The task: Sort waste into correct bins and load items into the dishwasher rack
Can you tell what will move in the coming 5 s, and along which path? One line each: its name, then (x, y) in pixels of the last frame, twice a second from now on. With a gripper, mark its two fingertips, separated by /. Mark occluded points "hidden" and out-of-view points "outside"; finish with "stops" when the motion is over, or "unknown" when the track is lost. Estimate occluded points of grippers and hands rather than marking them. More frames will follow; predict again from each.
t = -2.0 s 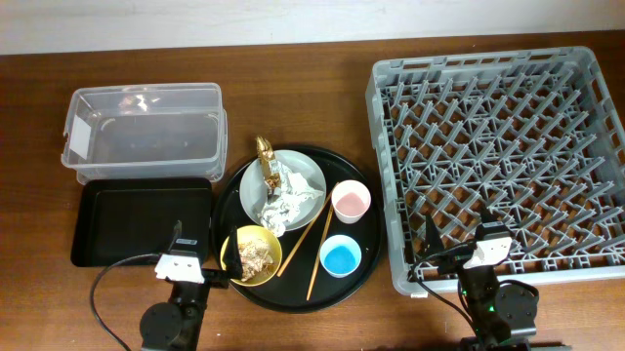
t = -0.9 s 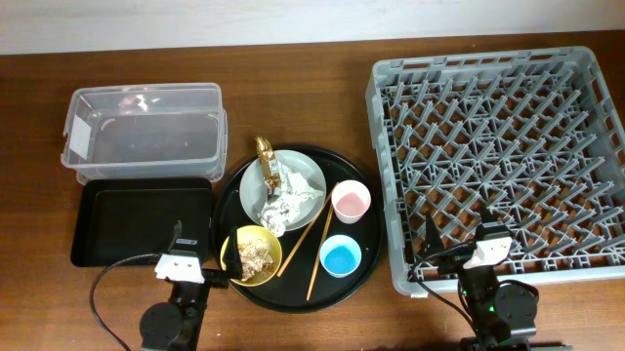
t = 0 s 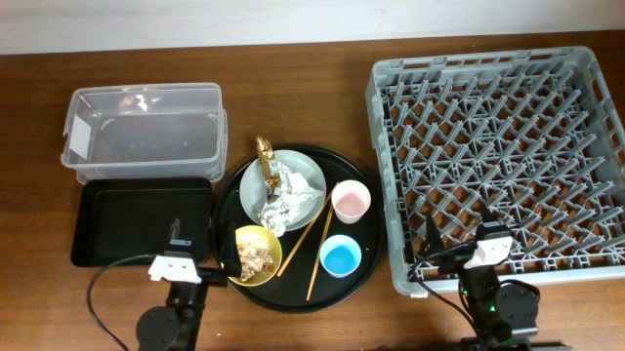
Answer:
gold wrapper: (268, 164) (268, 164) (268, 164) (268, 164) (268, 164) (268, 164) (268, 164) (196, 148) (181, 146) stops
crumpled white napkin: (277, 214) (277, 214) (277, 214) (277, 214) (277, 214) (277, 214) (277, 214) (277, 214) (277, 214) (249, 191) (178, 168)
robot's left gripper: (180, 220)/(232, 223) (176, 203)/(230, 204) (178, 208)/(232, 209) (178, 208)/(232, 209) (178, 208)/(232, 210) (201, 189)/(251, 190) (260, 174)/(288, 170) (200, 117)/(200, 117) (256, 187)/(280, 186) (239, 138)/(239, 138) (251, 154)/(281, 153)
robot's right gripper: (429, 215)/(479, 208) (436, 200)/(489, 194) (435, 204)/(488, 198) (435, 204)/(488, 198) (435, 204)/(488, 198) (437, 196)/(491, 191) stops

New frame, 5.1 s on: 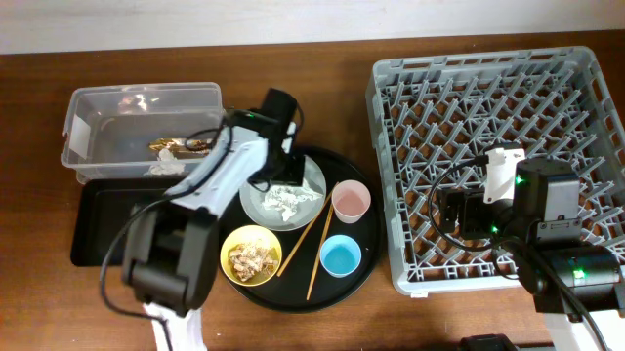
crumpled white napkin: (290, 197) (185, 143) (160, 139) (155, 145) stops
yellow bowl: (251, 255) (251, 255) (251, 255) (249, 255) (230, 242) (175, 198) (170, 195) (242, 173) (281, 179) (286, 181) (286, 181)
food scraps: (251, 260) (251, 260) (251, 260) (249, 260) (228, 249) (167, 209) (162, 224) stops
blue cup: (340, 255) (340, 255) (340, 255) (339, 256) (336, 260) (336, 260) (336, 260) (336, 260) (336, 260) (336, 224) (343, 177)
robot's left gripper: (270, 179)/(299, 180) (194, 110)/(194, 110) (196, 191)/(235, 186) (271, 249)/(295, 247) (270, 236)/(270, 236) (172, 193)/(172, 193) (159, 182)/(159, 182) (230, 179)/(230, 179) (294, 200)/(308, 205) (315, 261)/(317, 262) (340, 176)/(340, 176)
robot's right gripper: (438, 195)/(492, 190) (438, 195)/(492, 190) (438, 197)/(492, 192) (438, 197)/(492, 192) (438, 199)/(492, 194) (438, 203)/(492, 199) (438, 203)/(492, 199) (438, 206)/(492, 202) (438, 208)/(492, 204) (438, 211)/(492, 206) (367, 204)/(385, 193)

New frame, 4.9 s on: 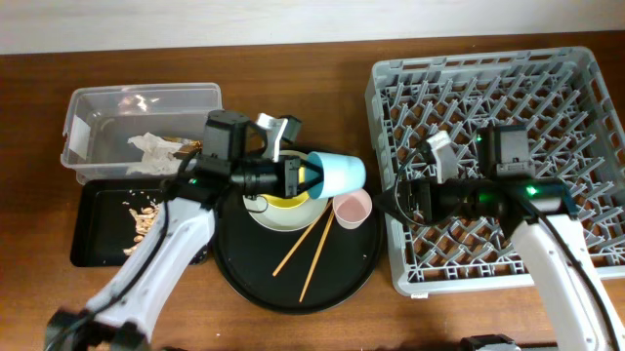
blue cup: (336, 175) (369, 189) (379, 191) (491, 192) (488, 200) (487, 196) (484, 185) (477, 198) (474, 204) stops
pink cup: (352, 207) (352, 207) (352, 207) (352, 207) (352, 207) (352, 207) (352, 207) (352, 207) (345, 204) (339, 178) (334, 173)
robot's left gripper: (322, 176)/(322, 176) (365, 191)/(365, 191) (321, 192)/(332, 191) (221, 204)/(242, 202) (232, 201)/(256, 201) (232, 201)/(256, 201) (232, 201)/(256, 201) (245, 191)/(270, 193) (338, 211)/(338, 211) (336, 165)/(336, 165) (340, 176)/(340, 176)
robot's right gripper: (377, 200)/(407, 193) (367, 201)/(367, 186) (379, 199)/(392, 192) (474, 186)/(513, 196) (469, 195)/(515, 208) (483, 200)/(511, 209) (476, 191)/(503, 198) (469, 188)/(513, 201) (469, 184)/(514, 197) (356, 185)/(377, 173) (330, 195)/(338, 178)

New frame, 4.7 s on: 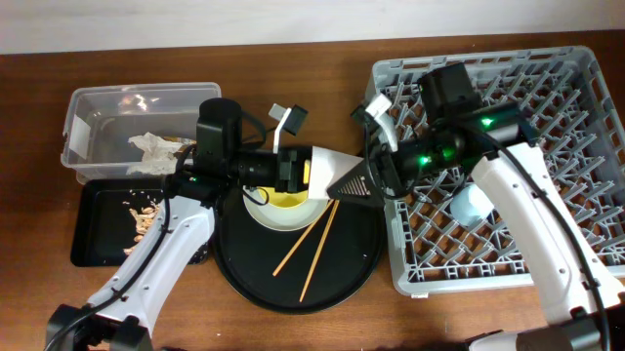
yellow bowl: (286, 181) (286, 181) (286, 181) (286, 181) (286, 181) (286, 181) (286, 181) (286, 181) (270, 196) (266, 200) (266, 200)
pink cup: (336, 174) (333, 172) (331, 171) (430, 164) (514, 164) (514, 169) (496, 175) (496, 175) (496, 175) (496, 175) hidden
wooden chopstick: (320, 249) (320, 249) (320, 249) (320, 249) (320, 249) (320, 249) (320, 249) (320, 249) (348, 238) (332, 238) (359, 206)
pale grey plate: (286, 190) (286, 190) (286, 190) (286, 190) (286, 190) (286, 190) (286, 190) (286, 190) (272, 205) (269, 209) (269, 209)
robot's left gripper: (341, 175)/(341, 175) (339, 174)/(339, 174) (338, 174)/(339, 174) (277, 192)/(290, 188) (235, 195)/(252, 192) (234, 201)/(251, 197) (181, 235)/(212, 225) (163, 241)/(199, 224) stops
robot's right gripper: (330, 193)/(340, 174) (333, 192)/(342, 177) (337, 185)/(343, 171) (422, 178)/(444, 174) (522, 158)/(550, 169) (496, 164)/(520, 174) (401, 166)/(439, 165) (306, 255)/(337, 251) (349, 242)/(352, 242) (327, 209)/(371, 196) (323, 249)/(343, 245)

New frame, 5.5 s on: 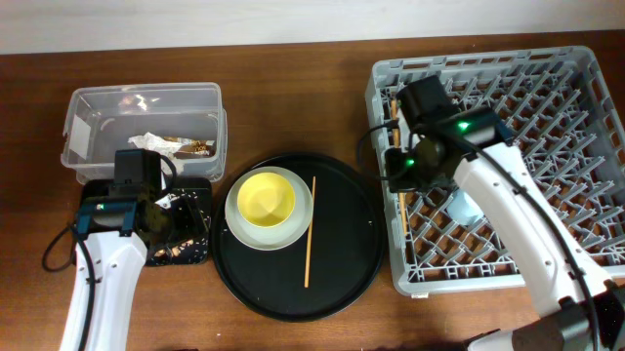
yellow bowl: (266, 200) (266, 200) (266, 200) (266, 200) (266, 200) (298, 172) (401, 102) (491, 92) (470, 106) (451, 121) hidden
wooden chopstick: (399, 167) (414, 189) (408, 201) stops
wooden chopstick: (310, 232) (310, 232) (310, 232) (359, 205) (406, 202) stops
pale grey plate: (269, 209) (269, 209) (269, 209) (269, 209) (269, 209) (269, 209) (269, 209) (269, 209) (269, 209) (269, 209) (363, 146)
robot's left gripper: (164, 243)/(199, 226) (163, 243)/(199, 226) (162, 243)/(200, 225) (162, 243)/(200, 225) (159, 245)/(203, 225) (143, 261)/(192, 235) (143, 258)/(192, 232) (143, 254)/(191, 227) (143, 254)/(191, 228) (143, 261)/(192, 234) (143, 262)/(192, 235)
robot's right gripper: (397, 182)/(397, 182) (403, 186)/(421, 184) (299, 251)/(322, 245) (361, 219)/(361, 219) (381, 173)/(425, 166) (286, 214)/(298, 211) (473, 72)/(474, 72) (504, 90)/(504, 90) (445, 113)/(496, 115) (298, 221)/(332, 213) (352, 188)/(352, 188)

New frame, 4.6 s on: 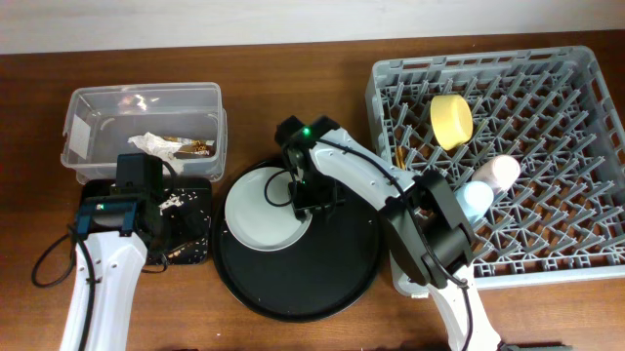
pale grey plate: (269, 209) (387, 131) (409, 144) (411, 150) stops
robot's left gripper: (143, 261)/(192, 235) (143, 261)/(192, 235) (143, 260)/(192, 234) (188, 222)/(235, 216) (169, 251)/(223, 251) (169, 251)/(224, 251) (169, 252)/(224, 251) (169, 252)/(224, 251) (174, 228)/(226, 230) (179, 221)/(231, 228) (179, 221)/(231, 228)
robot's right gripper: (301, 221)/(325, 216) (394, 148)/(394, 148) (429, 140)/(432, 140) (449, 157)/(483, 161) (442, 223)/(493, 221) (444, 217)/(502, 205) (435, 213)/(485, 209) stops

